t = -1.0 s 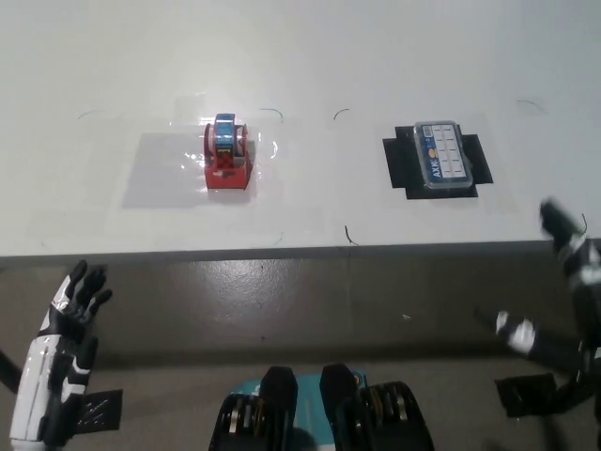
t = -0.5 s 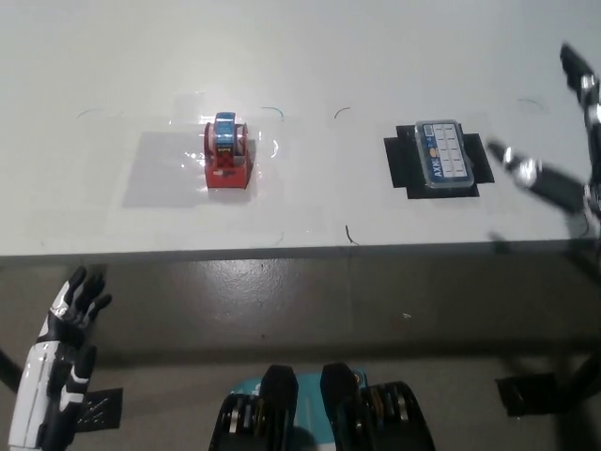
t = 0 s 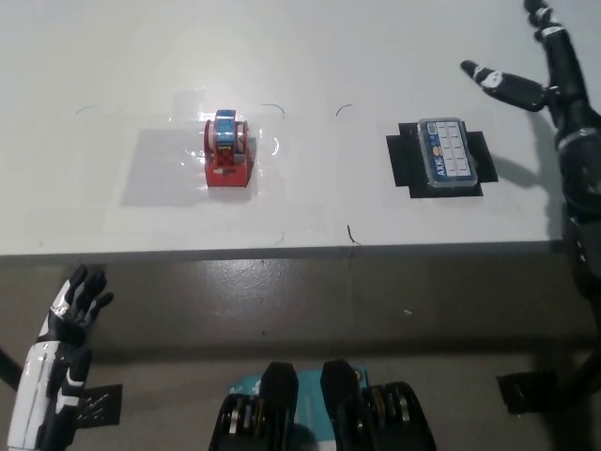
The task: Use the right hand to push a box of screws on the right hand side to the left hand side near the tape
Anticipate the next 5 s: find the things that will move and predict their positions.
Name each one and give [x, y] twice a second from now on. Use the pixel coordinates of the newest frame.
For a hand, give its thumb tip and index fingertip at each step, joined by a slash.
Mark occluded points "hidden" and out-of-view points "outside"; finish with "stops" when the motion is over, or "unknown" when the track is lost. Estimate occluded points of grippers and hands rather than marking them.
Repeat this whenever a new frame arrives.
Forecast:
clear plastic screw box: [446, 152] [446, 152] [446, 152] [446, 152] [445, 152] [432, 154] [387, 161] [341, 169] [297, 181] [284, 185] [279, 187]
left robot hand: [87, 350]/[83, 267] [88, 351]/[84, 266] [87, 343]/[83, 256] [85, 328]/[82, 238] [80, 314]/[76, 221] [74, 293]/[72, 199] [71, 280]/[68, 186] [70, 279]/[66, 185] [72, 291]/[66, 200] [74, 296]/[64, 207] [71, 295]/[63, 207]
right robot hand: [463, 64]/[527, 0] [449, 78]/[501, 25] [453, 118]/[503, 70] [424, 140]/[473, 94] [420, 140]/[458, 96] [405, 134]/[445, 96] [354, 131]/[403, 99] [311, 137]/[361, 107] [267, 150]/[317, 118] [259, 148]/[306, 127] [279, 132]/[304, 149]

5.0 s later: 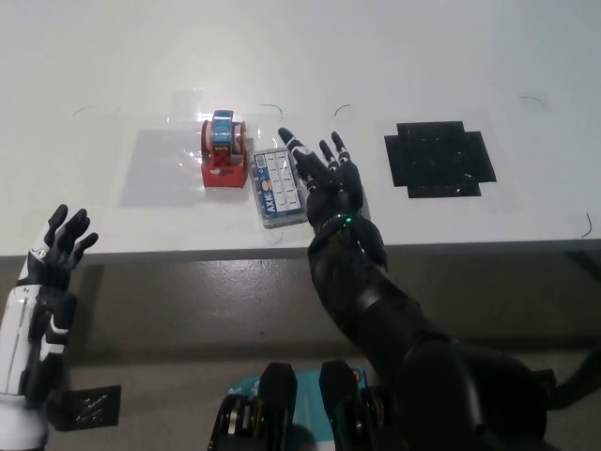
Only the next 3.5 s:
clear plastic screw box: [279, 187] [269, 190] [253, 196] stops
red tape dispenser: [224, 151] [217, 151] [202, 153] stops
left robot hand: [71, 295]/[63, 207] [65, 291]/[62, 199] [62, 280]/[59, 185] [59, 279]/[58, 185] [63, 278]/[61, 188] [61, 275]/[64, 189] [63, 273]/[65, 189] [68, 273]/[66, 189]
right robot hand: [281, 131]/[304, 150] [284, 121]/[312, 149] [265, 124]/[295, 152] [317, 75]/[375, 72] [424, 91]/[500, 68] [513, 200]/[591, 137] [491, 289]/[557, 185] [452, 306]/[509, 197]

